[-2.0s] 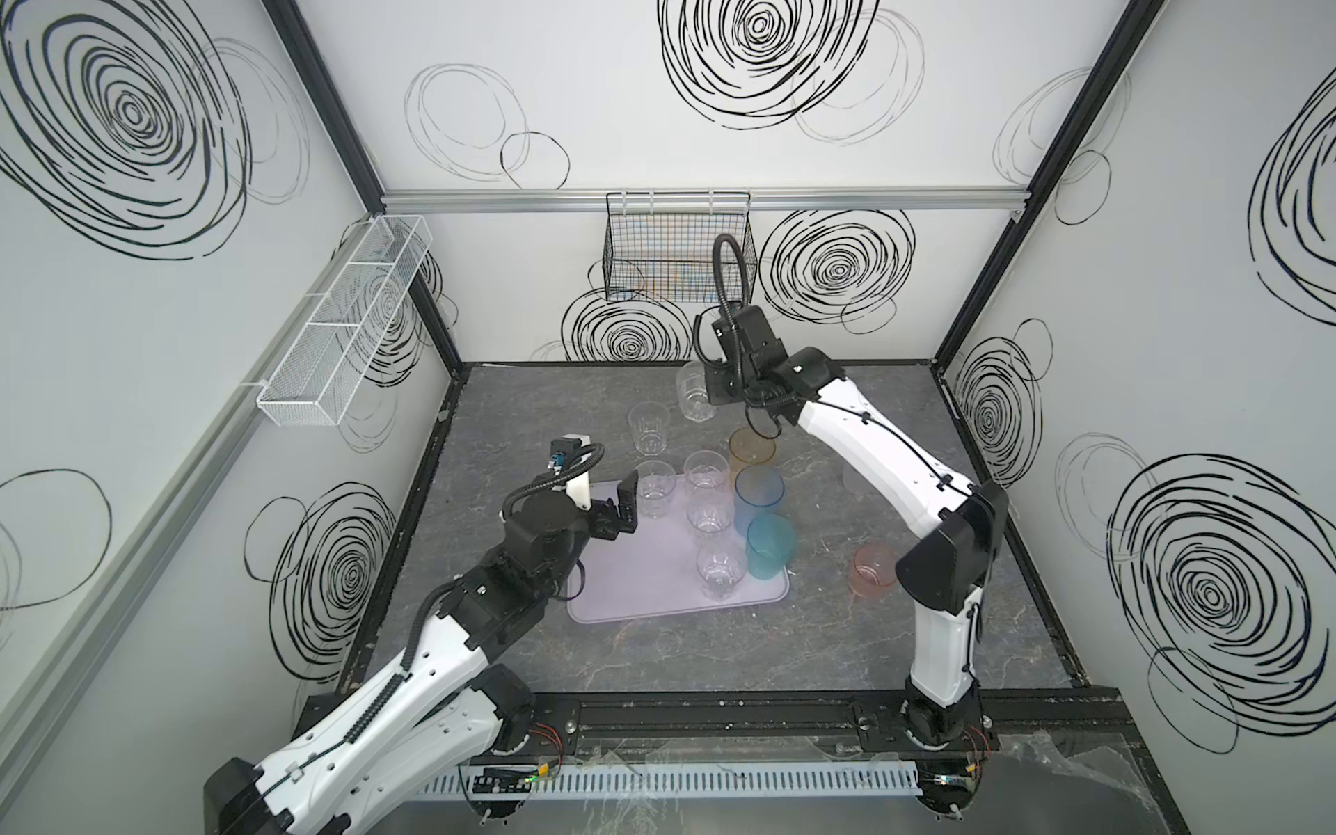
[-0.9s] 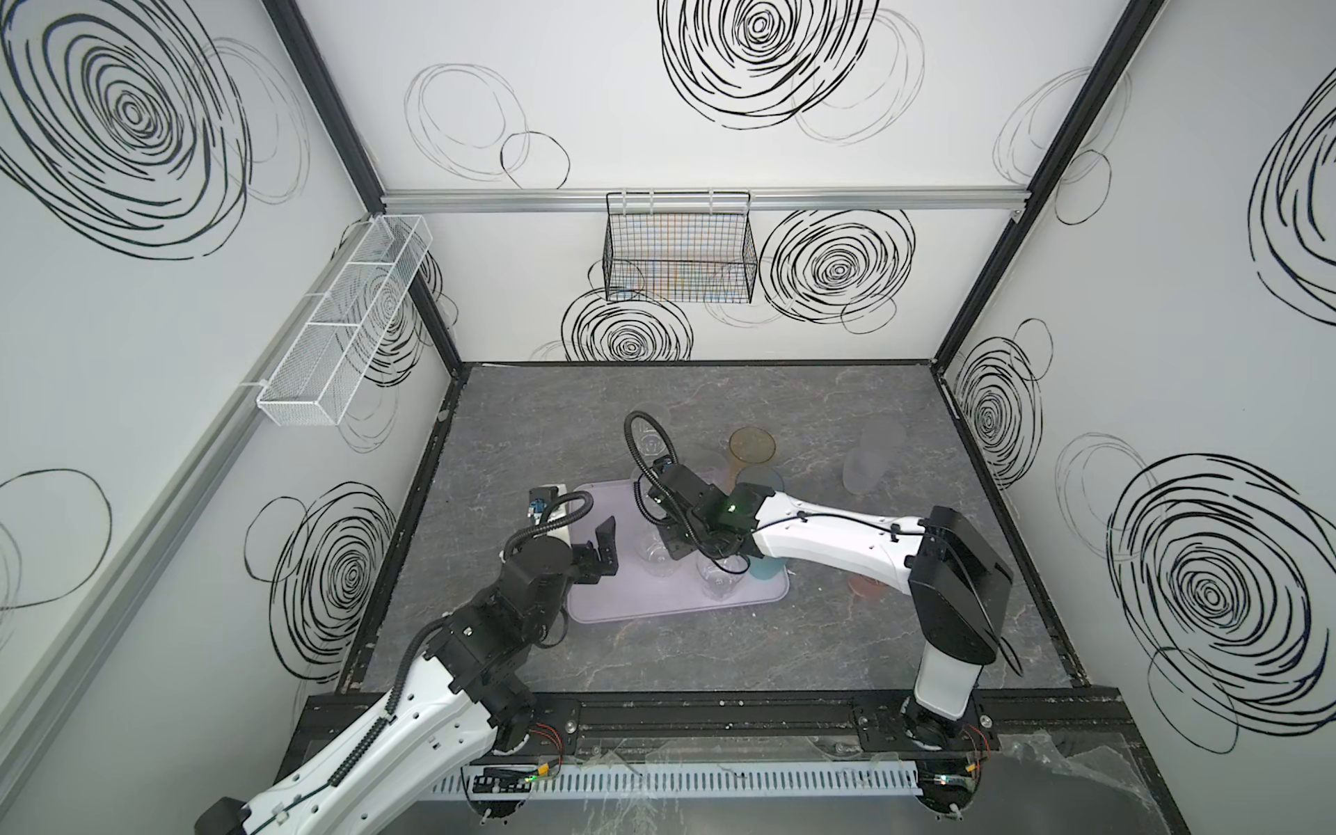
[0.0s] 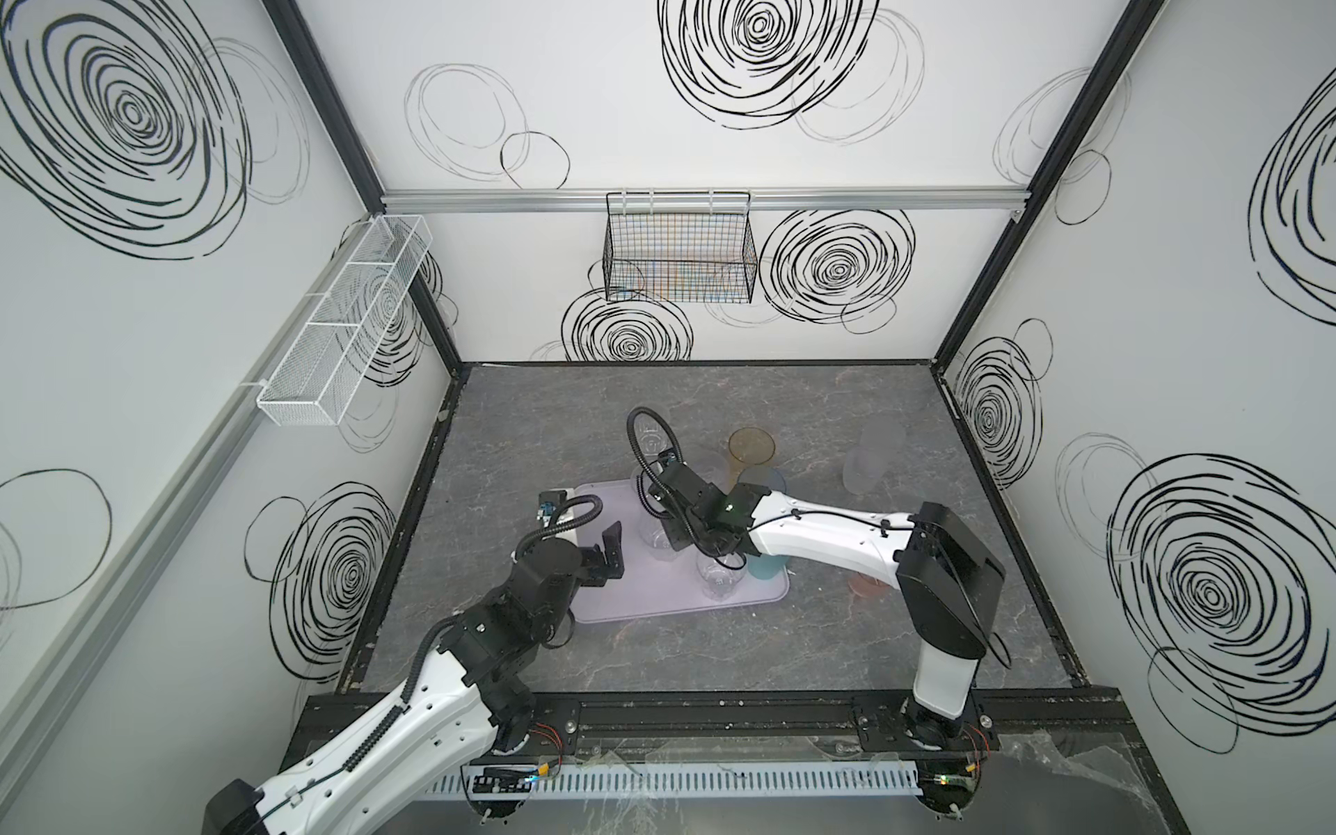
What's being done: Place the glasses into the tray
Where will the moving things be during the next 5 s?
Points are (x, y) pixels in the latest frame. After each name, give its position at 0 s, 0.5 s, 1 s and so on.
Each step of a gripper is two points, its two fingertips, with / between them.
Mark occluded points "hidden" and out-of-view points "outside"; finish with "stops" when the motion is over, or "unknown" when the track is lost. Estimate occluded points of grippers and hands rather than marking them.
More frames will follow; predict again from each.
clear glass: (649, 428) (649, 428) (649, 428) (649, 428) (649, 428) (649, 428) (651, 428) (644, 411) (632, 473) (637, 587) (645, 584)
left gripper: (580, 518)/(620, 522) (582, 518)/(622, 522) (584, 511)/(624, 516) (595, 499)/(635, 503) (590, 503)/(630, 507) (584, 507)/(623, 511) (582, 507)/(622, 511) (574, 502)/(615, 506) (552, 490)/(592, 495) (539, 495)/(578, 501) (555, 505)/(595, 511)
right gripper: (672, 543)/(681, 547) (672, 536)/(687, 543) (672, 509)/(687, 516) (676, 454)/(691, 459) (650, 412)/(666, 414) (660, 422)/(675, 424) (664, 424)/(672, 426) (660, 413)/(669, 417) (652, 481)/(661, 487) (655, 593)/(664, 599) (664, 597)/(672, 601)

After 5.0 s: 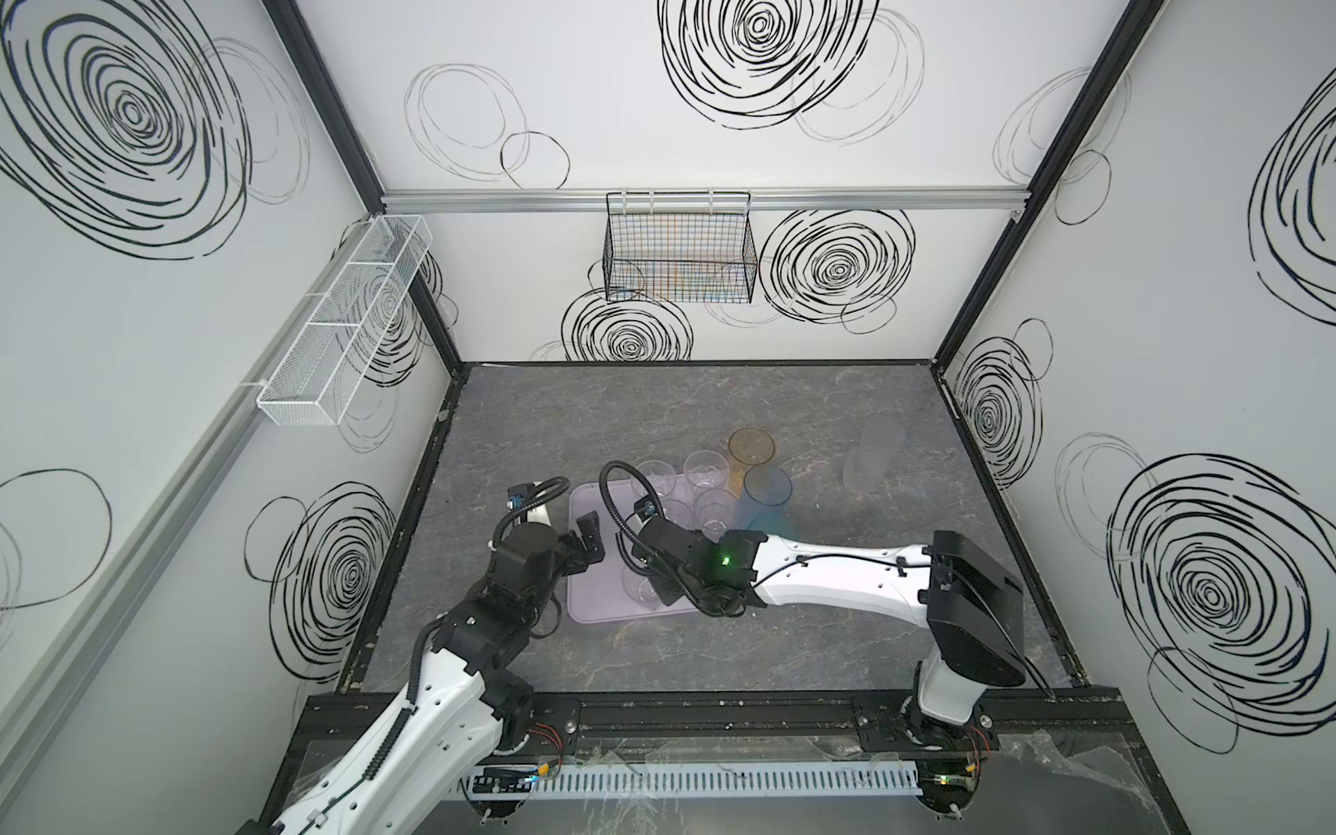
frosted glass: (881, 440) (881, 440) (881, 440) (881, 440) (881, 440) (881, 440) (881, 440) (881, 440) (881, 440) (860, 421) (758, 364)
left gripper: (555, 505)/(595, 511) (568, 511)/(607, 518) (576, 520)/(616, 524) (574, 528)/(614, 532) (576, 526)/(616, 530) (597, 515)/(636, 521) (629, 501)/(666, 511) (622, 502)/(658, 511) (605, 503)/(643, 509) (591, 493)/(630, 499) (536, 458)/(573, 461)
right gripper: (664, 597)/(672, 601) (674, 595)/(685, 599) (674, 536)/(689, 541) (653, 547)/(666, 549) (643, 541)/(653, 545) (674, 510)/(687, 515) (775, 469)/(789, 476) (868, 460)/(880, 470) (887, 436)/(898, 448) (868, 421)/(876, 430) (770, 379)/(777, 389)

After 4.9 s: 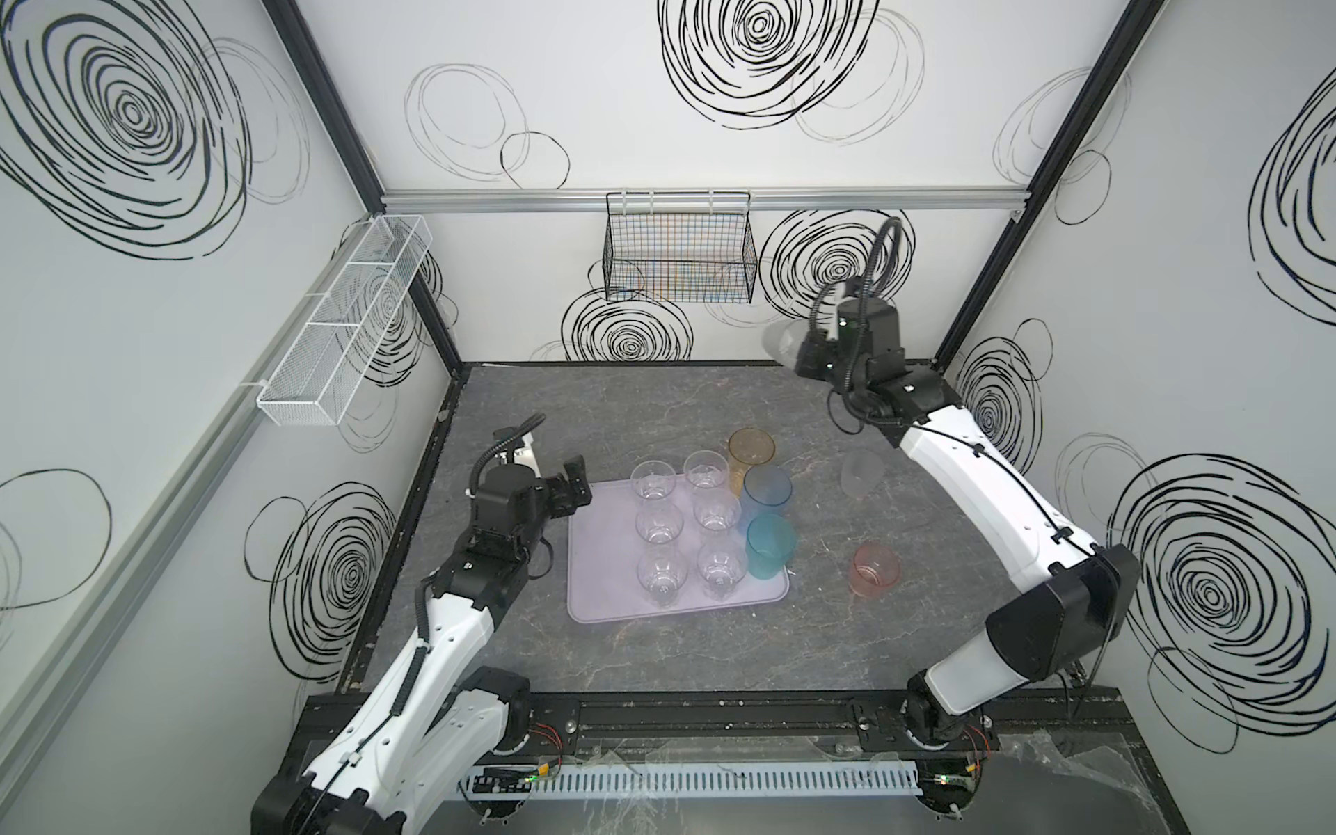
frosted glass: (787, 342) (642, 448) (589, 494) stops
frosted glass: (862, 474) (862, 474) (862, 474) (862, 474) (862, 474) (862, 474) (862, 474) (862, 474) (862, 474) (858, 477) (817, 459)
left gripper: (543, 455)/(580, 459) (507, 468)/(542, 470) (498, 480)/(531, 480) (505, 486)/(539, 487) (516, 485)/(552, 487) (530, 483)/(569, 485) (570, 490)/(613, 497) (649, 508)/(700, 530) (697, 522)/(751, 551) (679, 513)/(734, 541) (635, 494)/(685, 514)
right gripper: (799, 359)/(806, 369) (653, 457)/(661, 465) (599, 502)/(607, 507) (600, 505)/(611, 511) (606, 499)/(619, 505) (617, 488)/(631, 493) (678, 483)/(692, 488) (811, 484)/(824, 493) (885, 474)/(898, 486) (872, 477)/(881, 486) (831, 464)/(838, 473)

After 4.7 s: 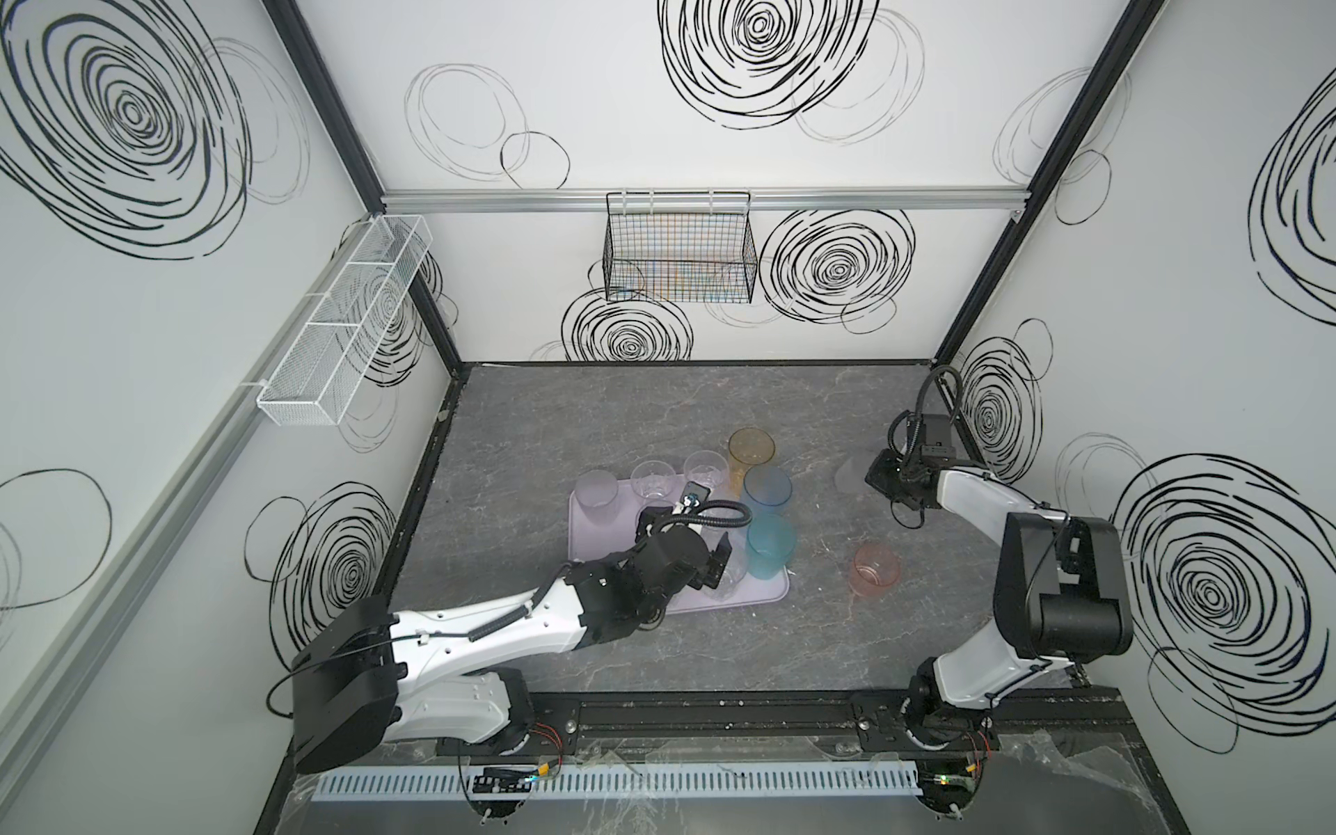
frosted glass: (856, 478) (791, 447) (714, 445) (610, 540) (596, 551) (601, 541) stops
left gripper: (672, 509)/(726, 536) (611, 484)/(657, 498) (546, 464)/(585, 467) (485, 468)/(521, 466) (492, 479)/(527, 480) (507, 486)/(545, 488) (522, 501)/(562, 503) (564, 541)/(622, 545) (566, 539)/(626, 541) (571, 532)/(619, 534) (572, 526)/(616, 529)
right gripper: (866, 478)/(875, 486) (807, 455)/(814, 464) (734, 459)/(741, 468) (624, 554)/(632, 560) (600, 572)/(610, 576) (607, 562)/(620, 566) (635, 555)/(649, 559) (749, 526)/(764, 532) (829, 551)/(843, 557) (834, 579)/(849, 583) (835, 580)/(847, 584)

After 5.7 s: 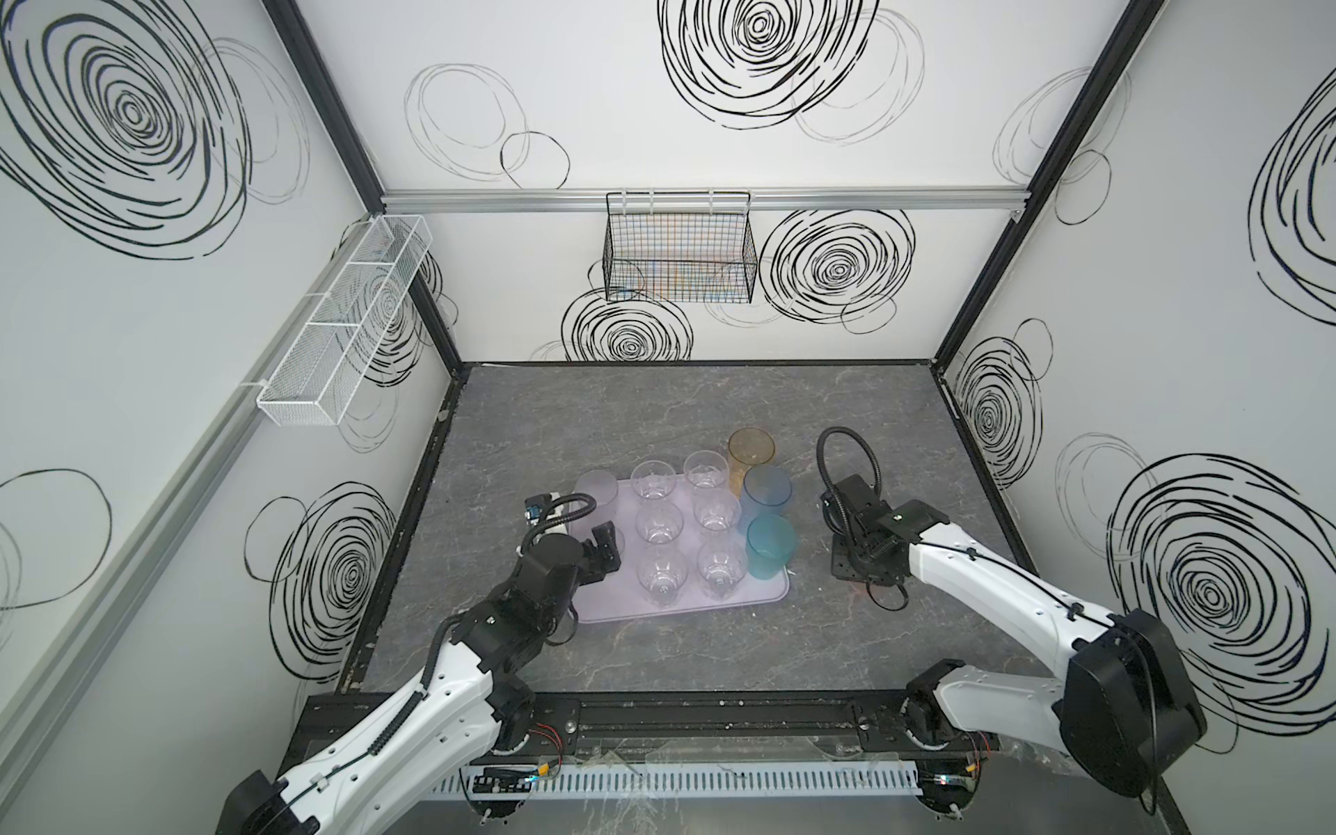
pink glass: (873, 568) (870, 566) hidden hidden hidden hidden hidden hidden (601, 576) stops
left gripper: (572, 520)/(612, 524) (571, 520)/(610, 524) (562, 518)/(602, 522) (491, 488)/(527, 487) (476, 495)/(514, 493) (468, 503)/(507, 501) (468, 503)/(507, 501) (468, 501)/(505, 499) (474, 484)/(509, 482) (480, 465)/(517, 463) (478, 480)/(536, 470)
right gripper: (835, 572)/(843, 576) (831, 570)/(839, 575) (823, 538)/(831, 542) (647, 562)/(655, 568) (604, 600)/(613, 606) (579, 628)/(588, 634) (583, 617)/(592, 622) (572, 605)/(587, 612) (655, 488)/(670, 493) (809, 444)/(828, 426) (879, 457)/(901, 421)

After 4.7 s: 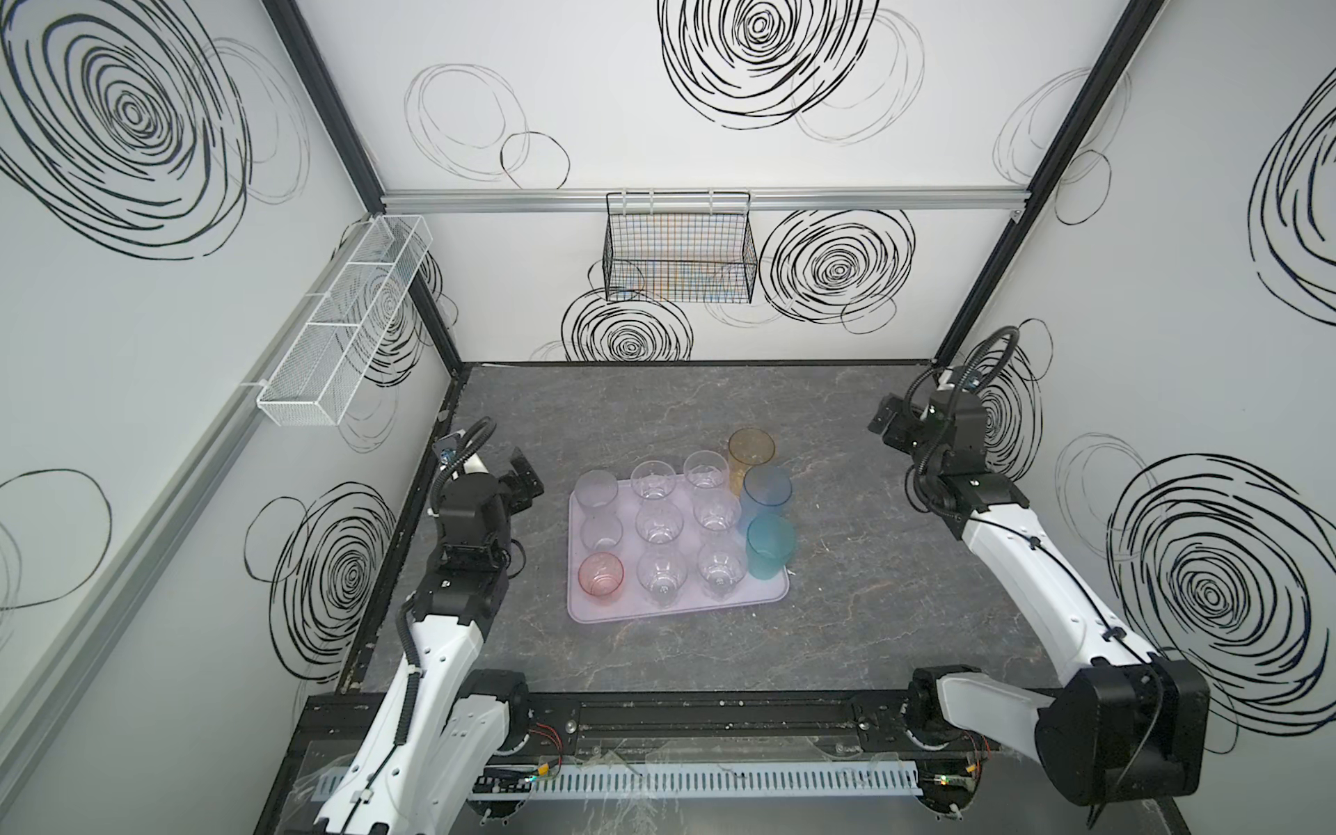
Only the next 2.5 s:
left gripper: (482, 457)/(520, 455) (476, 495)/(547, 480) (465, 505)/(524, 482) (486, 485)/(544, 474) (502, 474)/(560, 471) (509, 474)/(566, 472)
right gripper: (871, 426)/(891, 399) (885, 478)/(908, 436) (871, 497)/(896, 461) (866, 504)/(886, 470) stops

